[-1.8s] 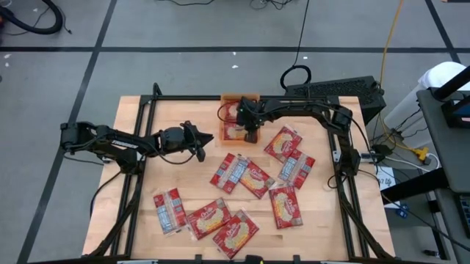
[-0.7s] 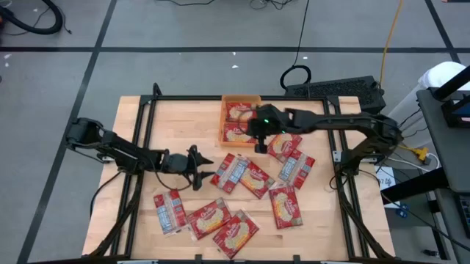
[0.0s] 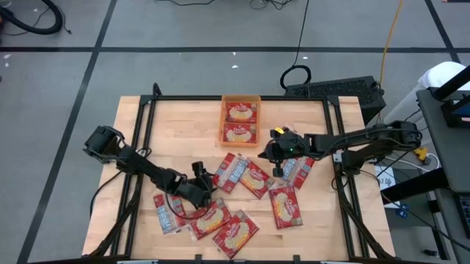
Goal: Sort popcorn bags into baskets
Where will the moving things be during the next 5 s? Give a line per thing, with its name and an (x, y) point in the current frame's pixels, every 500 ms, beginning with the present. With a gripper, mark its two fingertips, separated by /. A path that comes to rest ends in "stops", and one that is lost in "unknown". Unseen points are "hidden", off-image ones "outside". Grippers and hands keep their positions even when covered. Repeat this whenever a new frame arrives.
red popcorn bag: (230, 173) (234, 169) (242, 166) (243, 158) (242, 150) (245, 149) (241, 133) (253, 114) (247, 110) (241, 106) (234, 104)
robot's left gripper: (215, 175)/(216, 187) (215, 176)/(216, 180) (224, 161)/(224, 162) (225, 149)/(225, 149) (225, 144)/(225, 145) (228, 145)/(228, 145) (226, 123)/(229, 131) (225, 111)/(230, 124) (228, 115)/(229, 127) (227, 117)/(227, 118) (215, 109)/(215, 109)
robot's right gripper: (258, 156)/(258, 156) (256, 157)/(256, 157) (254, 160)/(254, 158) (249, 160)/(251, 150) (249, 163)/(250, 153) (245, 151)/(247, 144) (250, 131)/(250, 130) (249, 115)/(249, 114) (243, 119)/(243, 118) (239, 114)/(239, 112) (258, 108)/(261, 102)

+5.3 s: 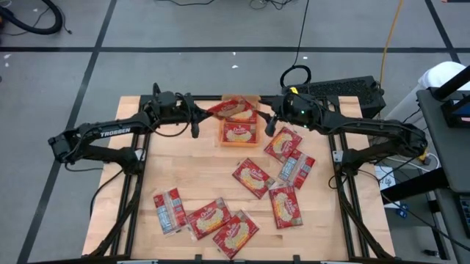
red popcorn bag: (230, 109) (229, 112) (236, 104) (241, 98) (242, 100) (240, 105) (240, 108) stops
robot's left gripper: (213, 113)/(213, 113) (213, 117)/(213, 117) (209, 103)/(212, 110) (204, 100)/(212, 110) (208, 106)/(214, 114) (209, 108)/(215, 116) (211, 110)/(216, 119) (211, 111)/(216, 119) (211, 112)/(216, 121) (215, 117)/(220, 127) (216, 119)/(220, 129)
robot's right gripper: (255, 109)/(259, 101) (237, 110)/(239, 102) (240, 101)/(241, 100) (251, 93)/(251, 93) (249, 98)/(249, 97) (247, 102)/(247, 102) (247, 100)/(250, 97) (248, 97)/(253, 92) (245, 109)/(246, 107) (242, 112)/(242, 111) (246, 115)/(246, 114)

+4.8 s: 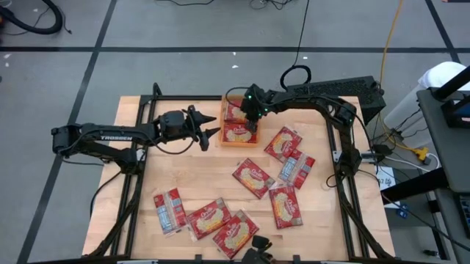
red popcorn bag: (209, 219) (209, 219) (209, 219) (209, 219) (209, 219) (217, 214) (222, 178) (227, 142) (234, 115) (241, 123) (241, 130)
robot's left gripper: (216, 119)/(221, 128) (216, 121)/(220, 130) (212, 158)/(214, 168) (202, 200)/(203, 212) (195, 212)/(197, 224) (203, 208)/(203, 209) (213, 164)/(213, 164) (212, 129)/(212, 130) (219, 108)/(219, 109) (229, 118)/(229, 118) (229, 124)/(229, 125)
robot's right gripper: (245, 117)/(245, 117) (244, 109)/(244, 108) (242, 125)/(242, 125) (247, 150)/(247, 150) (247, 160)/(247, 159) (246, 159)/(246, 159) (248, 154)/(248, 150) (256, 143)/(257, 137) (270, 143)/(271, 136) (274, 138)/(275, 132) (273, 137)/(275, 130)

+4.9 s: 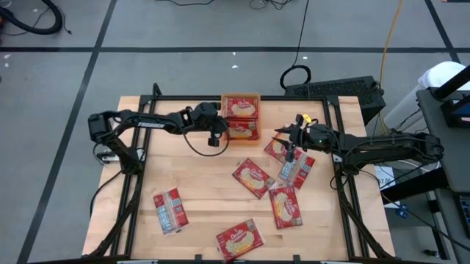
red popcorn bag: (283, 144) (283, 144) (283, 144) (283, 144) (283, 144) (279, 143) (275, 144) (275, 144) (274, 141) (275, 123) (265, 120)
robot's left gripper: (229, 124)/(229, 125) (230, 120)/(230, 126) (228, 113)/(230, 120) (228, 132)/(229, 137) (228, 136)/(229, 140) (229, 136)/(230, 140) (232, 136)/(233, 140) (232, 135)/(233, 140) (232, 135)/(233, 139) (232, 135)/(234, 139) (231, 118)/(235, 126)
robot's right gripper: (273, 137)/(275, 130) (272, 136)/(274, 130) (274, 134)/(277, 128) (289, 136)/(294, 132) (291, 144)/(302, 141) (286, 140)/(293, 140) (288, 140)/(289, 140) (283, 149)/(288, 148) (280, 145)/(281, 144) (282, 128)/(282, 128) (275, 113)/(275, 113)

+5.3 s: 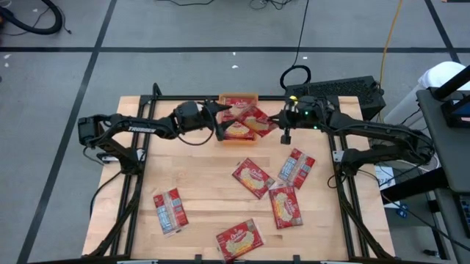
red popcorn bag: (257, 120) (246, 119) (236, 114) (228, 111) (230, 102) (236, 92) (239, 98) (241, 101) (239, 106) stops
robot's left gripper: (232, 108)/(237, 120) (236, 117)/(236, 118) (219, 107)/(219, 108) (213, 112)/(214, 113) (212, 107)/(214, 113) (197, 102)/(204, 112) (202, 119)/(207, 127) (203, 120)/(207, 127) (203, 120)/(207, 128) (203, 121)/(206, 128) (202, 124)/(206, 131)
robot's right gripper: (268, 119)/(268, 119) (257, 117)/(257, 117) (259, 113)/(262, 105) (246, 118)/(247, 108) (241, 102)/(242, 101) (251, 84)/(251, 84) (247, 94)/(248, 94) (250, 96)/(250, 96) (248, 95)/(250, 91) (242, 107)/(244, 104) (247, 107)/(247, 107)

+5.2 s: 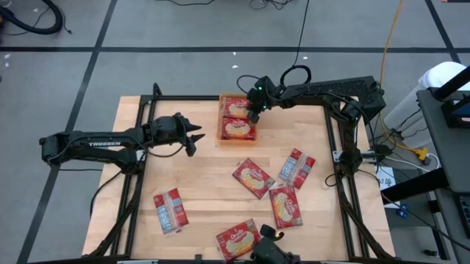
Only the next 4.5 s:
red popcorn bag: (170, 211) (170, 211) (170, 211) (170, 211) (170, 211) (170, 212) (174, 209) (193, 188) (209, 179) (211, 177)
robot's left gripper: (201, 128)/(205, 135) (201, 135)/(204, 141) (200, 139)/(202, 145) (192, 150)/(195, 156) (182, 175)/(185, 187) (167, 187)/(171, 198) (169, 195)/(169, 196) (190, 170)/(190, 170) (201, 171)/(201, 171) (207, 163)/(207, 163)
robot's right gripper: (247, 108)/(247, 108) (246, 103)/(246, 103) (246, 109)/(246, 109) (238, 107)/(238, 106) (234, 128)/(234, 128) (233, 152)/(233, 152) (228, 159)/(228, 159) (223, 165)/(222, 163) (220, 165)/(219, 157) (218, 172)/(217, 165)

